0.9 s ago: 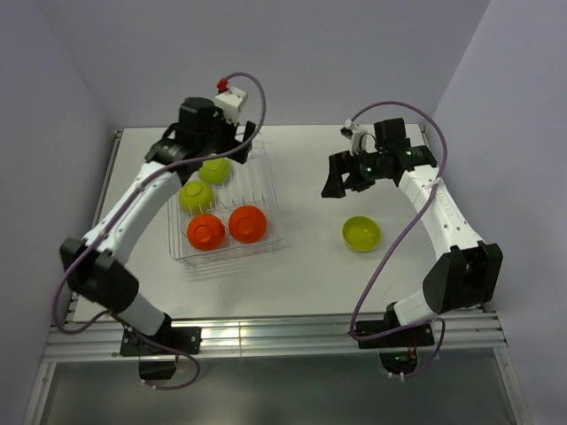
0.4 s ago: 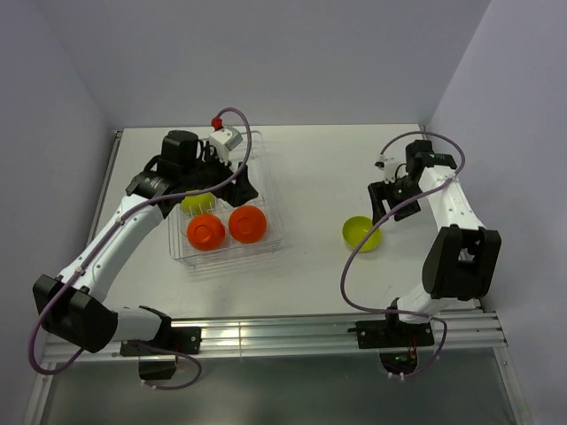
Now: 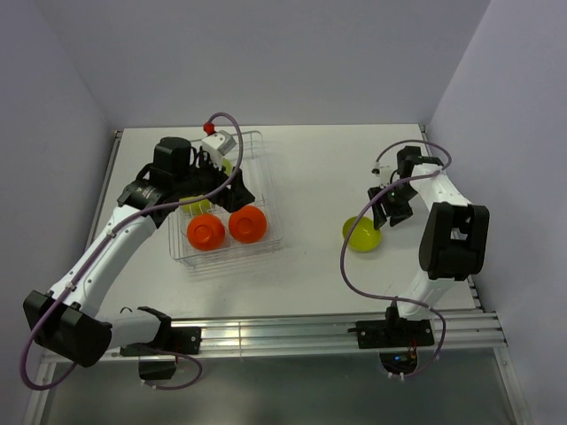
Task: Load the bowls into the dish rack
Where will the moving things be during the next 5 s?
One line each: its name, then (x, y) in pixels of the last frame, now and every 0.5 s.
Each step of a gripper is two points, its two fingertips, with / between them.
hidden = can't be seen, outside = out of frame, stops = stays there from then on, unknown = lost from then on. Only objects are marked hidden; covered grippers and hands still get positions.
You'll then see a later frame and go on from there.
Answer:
lime green bowl: (361, 234) (361, 233) (347, 181) (308, 167) (297, 166) (293, 169) (291, 172) (289, 173) (275, 171) (236, 168) (225, 173)
robot's left gripper: (232, 182)/(254, 198) (229, 182)/(252, 197) (236, 165)/(258, 179) (252, 154)/(267, 163) (264, 169)/(275, 168) (269, 176)/(281, 174) (276, 177)/(285, 175) (277, 178)/(284, 176) (266, 177)/(275, 174) (229, 165)/(247, 161) (219, 173)/(240, 174)
robot's right gripper: (376, 229)/(391, 225) (375, 232)/(376, 232) (359, 175)/(359, 175) (315, 155)/(315, 155) (306, 162)/(306, 162) (303, 164)/(303, 164) (300, 167)/(300, 167) (299, 168)/(300, 167) (292, 172)/(308, 162) (302, 163)/(323, 156) (303, 163)/(323, 156)

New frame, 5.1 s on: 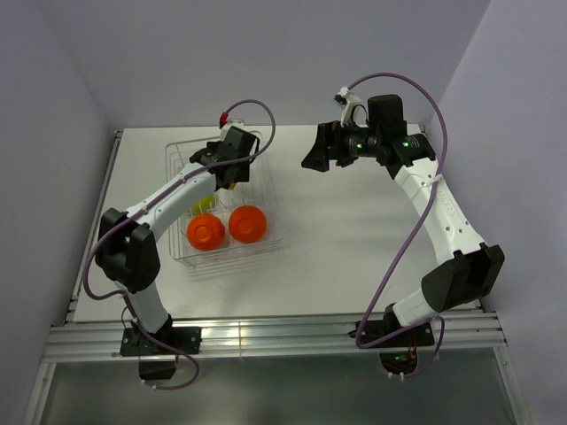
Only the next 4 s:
lime green bowl: (226, 175) (229, 179) (232, 182) (235, 184) (236, 185) (248, 187) stops
robot's left gripper: (217, 173)/(237, 174) (219, 176)/(238, 178) (223, 179)/(242, 181) (228, 183)/(246, 186) (229, 183)/(248, 186) (234, 184)/(259, 188) (238, 167)/(267, 171) (201, 149)/(230, 155) (167, 195)/(195, 199)
robot's right gripper: (303, 163)/(323, 156) (303, 167)/(324, 160) (305, 168)/(326, 161) (305, 170)/(326, 163) (305, 171)/(325, 164) (305, 171)/(325, 165) (307, 172)/(327, 165) (343, 165)/(367, 158) (362, 216)/(388, 210)

